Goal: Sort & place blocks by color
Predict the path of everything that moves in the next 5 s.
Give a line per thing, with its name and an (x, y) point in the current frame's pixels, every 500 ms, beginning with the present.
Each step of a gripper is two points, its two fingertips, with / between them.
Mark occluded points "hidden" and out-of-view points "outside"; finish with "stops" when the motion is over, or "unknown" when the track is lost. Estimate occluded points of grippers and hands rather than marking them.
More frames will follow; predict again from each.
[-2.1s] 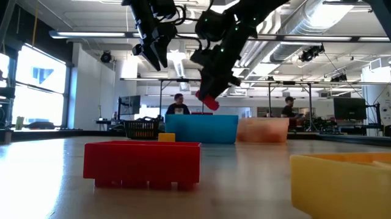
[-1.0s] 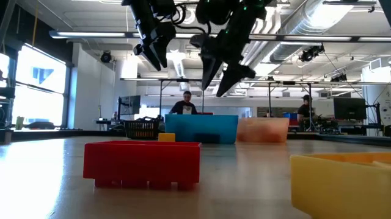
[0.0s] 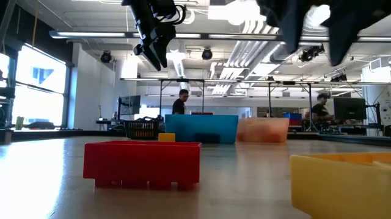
orange toy brick: hidden hidden hidden hidden hidden (376, 151) (312, 131) (249, 112) (253, 104) (255, 100) (255, 107)
robot's left gripper: (160, 70)/(165, 68) (161, 70)/(166, 67) (165, 68)/(170, 65) (165, 67)/(170, 64) (166, 67)/(170, 64) (166, 67)/(170, 64) (167, 67)/(170, 64) (170, 66)/(173, 63) stops
robot's right gripper: (293, 53)/(331, 64) (377, 34)/outside outside outside outside outside (256, 135)/(272, 137) (238, 116)/(248, 117) (250, 107)/(257, 106) (255, 105)/(261, 103) (252, 109)/(258, 108)

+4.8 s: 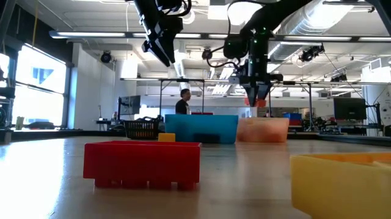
orange toy brick: (255, 102) (257, 114) hidden hidden hidden hidden hidden hidden hidden hidden hidden
robot's left gripper: (169, 66)/(174, 63) (169, 66)/(174, 63) (166, 67)/(171, 65) (161, 69)/(167, 66) (150, 69)/(155, 66) (147, 69)/(150, 67) stops
robot's right gripper: (253, 106)/(258, 106) (253, 118)/(259, 118) (251, 118)/(258, 118) (248, 109)/(255, 109) (251, 105)/(257, 108) (258, 99)/(263, 102) (275, 87)/(275, 93) (283, 67)/(275, 80) (297, 29)/(281, 57) (291, 4)/(274, 40) outside/(295, 43)

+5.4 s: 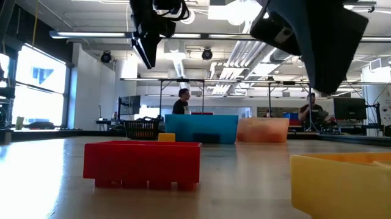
long yellow toy brick: (346, 186) (346, 186) (339, 183) (270, 142) (215, 99) (207, 55) (219, 35) (225, 36) (221, 31) (212, 17) (208, 11)
robot's left gripper: (150, 68)/(153, 67) (152, 68)/(155, 67) (149, 68)/(151, 68) (146, 71)/(149, 71) (147, 74)/(149, 70) (154, 69)/(154, 63) (155, 70)/(155, 65) (155, 75)/(156, 72) (166, 79)/(168, 74) (196, 47)/(191, 35) (208, 27)/(202, 14)
robot's right gripper: outside/(320, 82) outside/(353, 191) outside/(367, 204) (271, 152)/(263, 150) (212, 105)/(212, 106) (203, 56)/(203, 58) (219, 36)/(219, 37) (224, 40)/(225, 41) (220, 36)/(221, 39) (208, 16)/(209, 21) (203, 11)/(205, 17)

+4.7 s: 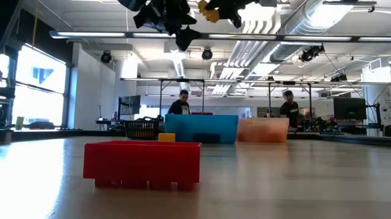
long yellow toy brick: (208, 11) (207, 11) (206, 10) (206, 10) (206, 11) (207, 12) (207, 19) (177, 65) (155, 98) (147, 118) hidden
robot's left gripper: (202, 35)/(196, 23) (208, 23)/(201, 10) (210, 16)/(203, 4) (210, 12)/outside (210, 15)/(204, 4) (209, 10)/(206, 5) (209, 18)/(206, 12) (184, 64)/(184, 61) (156, 95)/(158, 95) (149, 115)/(152, 115) (142, 113)/(148, 115)
robot's right gripper: (205, 11)/(206, 17) (203, 12)/(205, 18) (202, 11)/(205, 17) (202, 11)/(205, 16) (201, 8)/(204, 14) (201, 9)/(205, 15) (201, 10)/(210, 23) (209, 24)/(218, 34) (212, 29)/(220, 37) (213, 31)/(221, 38) (216, 34)/(224, 40)

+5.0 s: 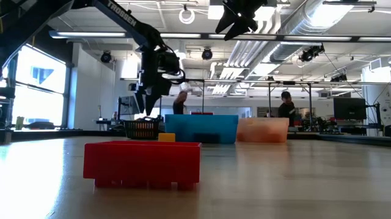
red toy brick: (142, 164) (142, 164) (142, 164) (142, 164) (142, 164) (142, 164) (144, 163) (155, 157) (169, 136) (183, 116) (196, 99)
robot's left gripper: (142, 113)/(148, 115) (148, 98)/(154, 97) (144, 65)/(149, 62) (138, 54)/(140, 50) (139, 51)/(142, 46) (140, 50)/(142, 45) (140, 51)/(142, 45) (140, 51)/(141, 46) (140, 51)/(141, 46) (139, 55)/(140, 51) (139, 56)/(141, 52)
robot's right gripper: (216, 34)/(224, 40) (212, 18)/(216, 32) outside/(196, 10) outside outside/(181, 17) (160, 60)/(173, 95) (125, 136)/(151, 149) (163, 170)/(176, 168) (174, 152)/(179, 151) (189, 121)/(191, 120) (198, 99)/(200, 99)

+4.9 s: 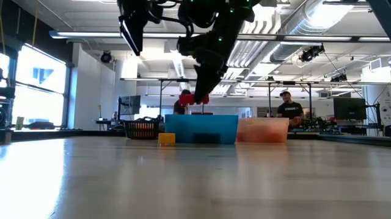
red toy brick: (194, 99) (205, 99) (208, 101) (212, 113) hidden hidden hidden hidden hidden hidden hidden
robot's left gripper: (138, 56)/(140, 52) (143, 55)/(146, 50) (156, 63)/(162, 58) (162, 90)/(164, 87) (165, 93)/(165, 90) (176, 93)/(174, 90) (172, 117)/(167, 116) (175, 119)/(172, 119) (173, 131)/(170, 134) (172, 132)/(170, 134) (168, 142)/(166, 144)
robot's right gripper: (196, 102)/(198, 102) (206, 101)/(208, 101) (208, 103)/(211, 103) (212, 114)/(215, 113) (219, 118)/(222, 117) (222, 106)/(226, 106) (226, 93)/(231, 93) stops

